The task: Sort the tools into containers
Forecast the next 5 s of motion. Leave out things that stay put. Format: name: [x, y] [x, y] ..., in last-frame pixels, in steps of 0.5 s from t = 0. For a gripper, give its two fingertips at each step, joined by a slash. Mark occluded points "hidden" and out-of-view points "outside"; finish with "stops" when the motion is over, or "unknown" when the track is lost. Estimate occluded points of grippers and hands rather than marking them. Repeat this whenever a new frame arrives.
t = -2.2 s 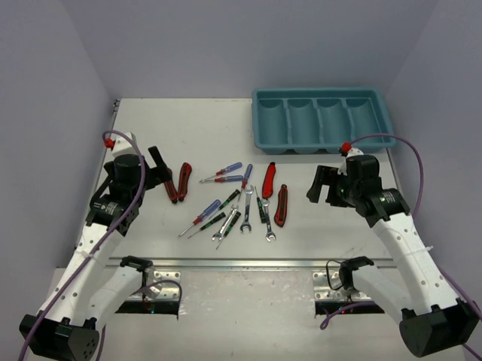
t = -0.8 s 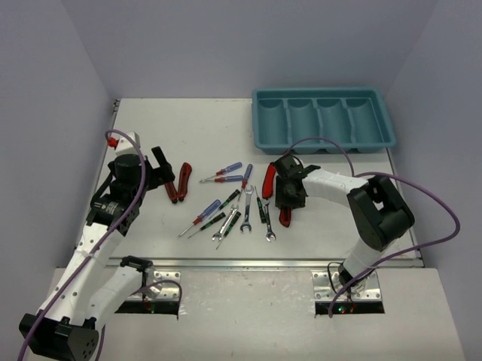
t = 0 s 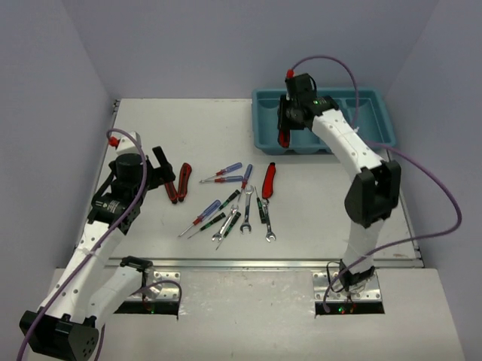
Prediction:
red and black utility knife: [284, 123] [274, 130] [274, 133] [270, 133] [270, 133] hidden hidden hidden [270, 133] stops
red and black utility knife: [170, 186] [170, 186] [170, 186] [169, 186] [166, 185] [184, 175] [232, 153] [270, 121] [277, 115] [273, 120] [273, 120]
red and black utility knife: [184, 181] [184, 181] [184, 181] [184, 181] [184, 181] [185, 181] [185, 181] [185, 181] [185, 181] [186, 180] [205, 170]
robot's left gripper: [142, 173]/[169, 166] [146, 175]/[173, 168] [156, 177]/[177, 163] [158, 185]/[174, 172] [162, 186]/[166, 183] [190, 161]/[195, 157] [222, 159]/[228, 156] [171, 160]/[193, 146] [171, 182]/[194, 173] [181, 184]/[191, 180] [192, 172]/[197, 170]
robot's right gripper: [280, 125]/[287, 126] [263, 112]/[286, 112] [275, 105]/[301, 104] [267, 155]/[289, 155] [254, 158]/[275, 157] [221, 174]/[232, 170] [221, 173]/[222, 173] [272, 126]/[274, 126] [269, 112]/[285, 113] [272, 114]/[292, 113] [223, 180]/[235, 176]

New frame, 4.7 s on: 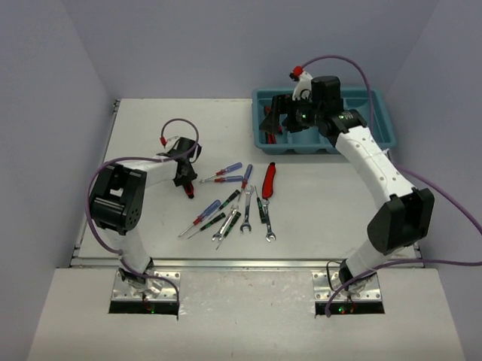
red and black utility knife: [187, 180] [217, 164] [230, 157] [255, 126] [266, 111] [266, 117] stops
red utility knife: [269, 180] [269, 180] [269, 180] [269, 180] [269, 180] [269, 180] [269, 181] [270, 181] [276, 170] [273, 138] hidden
robot's left gripper: [183, 182]/[187, 180] [211, 164]/[217, 161] [211, 166]/[226, 157] [174, 151]/[198, 137] [169, 166]/[196, 158] [151, 169]/[181, 163] [153, 180]/[182, 177] [156, 178]/[185, 176] stops
robot's right gripper: [260, 127]/[280, 124] [211, 187]/[223, 183] [216, 179]/[217, 179] [253, 142]/[255, 142] [269, 117]/[278, 117] [271, 134]/[291, 133] [260, 182]/[276, 181] [267, 183]/[272, 183] [271, 183]/[278, 181] [271, 128]/[278, 126] [266, 116]/[289, 110]

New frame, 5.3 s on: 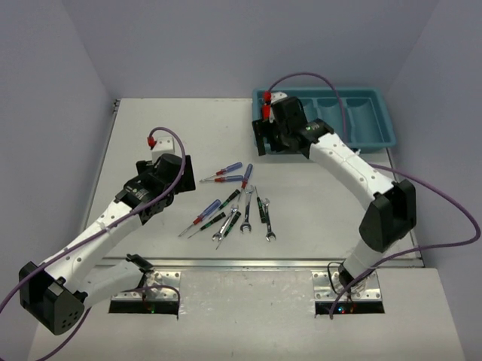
black and green screwdriver: [260, 205] [260, 205] [258, 205] [258, 194] [274, 154] [305, 118] [304, 128] hidden hidden hidden hidden
robot's left gripper: [157, 180]/[186, 178] [159, 180]/[188, 178] [159, 179]/[188, 177] [159, 179]/[188, 177] [159, 179]/[188, 177] [159, 179]/[188, 177] [179, 185]/[206, 188] [212, 214]/[225, 220] [213, 218]/[221, 222] [216, 219]/[220, 221] [219, 216]/[220, 216]
robot's right gripper: [260, 147]/[285, 141] [263, 202]/[270, 200] [258, 211]/[263, 210] [257, 211]/[258, 210] [285, 133]/[286, 132] [299, 120]/[311, 119] [281, 143]/[297, 141] [281, 166]/[296, 163] [276, 166]/[291, 163] [275, 166]/[289, 163] [272, 168]/[286, 165]

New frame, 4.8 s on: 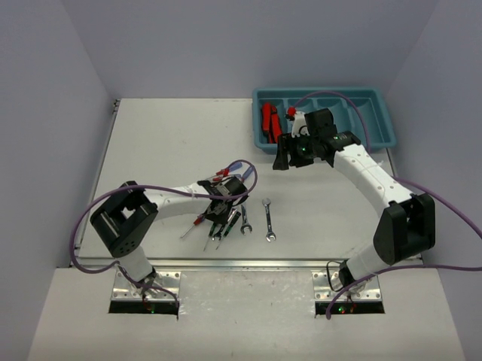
black and green screwdriver: [212, 231] [224, 207] [245, 181] [267, 162] [299, 120] [299, 124] hidden [300, 126] hidden [300, 127] [300, 127]
black and green screwdriver: hidden hidden [221, 202] [221, 202] [221, 202] [221, 202] [221, 202] [221, 202] [227, 195] [248, 181] [252, 177]
robot's left gripper: [217, 219]/[219, 220] [226, 186]/[228, 187] [251, 155]/[253, 155] [238, 157]/[263, 153] [201, 168]/[230, 166] [209, 187]/[231, 189] [220, 187]/[227, 188] [224, 193]/[226, 193] [228, 181]/[231, 181] [251, 170]/[252, 169] [254, 165]/[256, 165]
robot's right gripper: [275, 166]/[288, 164] [269, 172]/[283, 168] [251, 184]/[256, 179] [256, 170]/[256, 170] [304, 121]/[305, 121] [301, 122]/[317, 122] [293, 140]/[310, 141] [287, 148]/[302, 148] [268, 160]/[283, 161] [248, 175]/[250, 174] [245, 179]/[247, 178]

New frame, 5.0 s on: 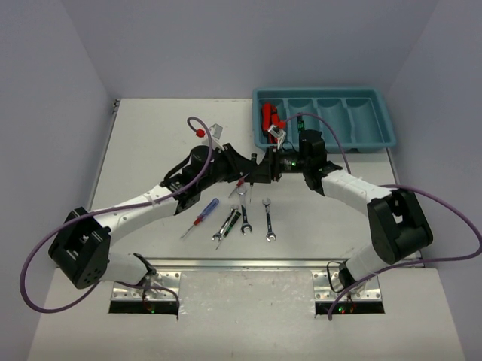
black and green screwdriver: [252, 177] [263, 162] [299, 109] [299, 124] stops
black and green screwdriver: [230, 229] [230, 229] [230, 229] [230, 229] [230, 229] [229, 229] [229, 229] [235, 218] [249, 190] [254, 179] [267, 160]
robot's left gripper: [254, 165]/[256, 165] [233, 159]/[255, 153] [195, 173]/[223, 172] [199, 187]/[226, 190] [226, 210]/[237, 214] [233, 220]/[237, 221] [235, 222]/[237, 223] [234, 203]/[236, 203] [251, 164]/[253, 164] [251, 167]/[253, 167] [231, 171]/[253, 166]
robot's right gripper: [245, 179]/[247, 178] [256, 167]/[256, 167] [299, 107]/[301, 107] [291, 128]/[309, 127] [285, 158]/[305, 155] [279, 166]/[297, 163] [270, 166]/[290, 163] [271, 165]/[289, 162] [241, 200]/[249, 194] [242, 188]/[247, 185] [248, 173]/[249, 173]

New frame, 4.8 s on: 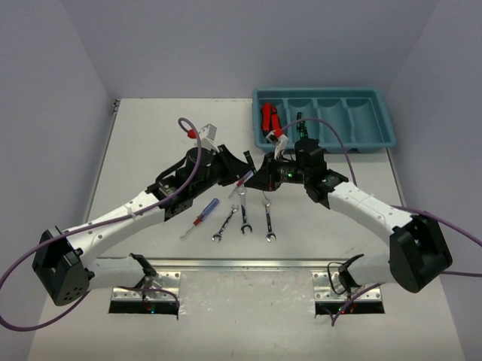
black and green screwdriver: [256, 174] [280, 143] [303, 115] hidden hidden hidden [303, 129] [303, 129] hidden [303, 129] [303, 129]
blue and red screwdriver: [201, 217] [201, 217] [201, 217] [201, 217] [201, 217] [204, 221] [216, 204] [226, 188] [258, 164] [303, 131] [330, 115]
robot's left gripper: [249, 167]/[250, 166] [212, 163]/[238, 158] [179, 177]/[209, 177] [186, 188]/[214, 190] [197, 210]/[221, 213] [210, 212]/[212, 212] [211, 198]/[214, 197] [229, 180]/[231, 179] [207, 166]/[228, 158] [170, 177]/[198, 172] [169, 183]/[198, 182]
robot's right gripper: [246, 183]/[247, 183] [270, 156]/[272, 155] [302, 122]/[309, 122] [293, 127]/[314, 127] [270, 161]/[288, 159] [261, 167]/[277, 163] [244, 194]/[253, 189] [217, 205]/[219, 203] [233, 186]/[236, 185] [303, 135]/[308, 135] [330, 118]/[334, 117]

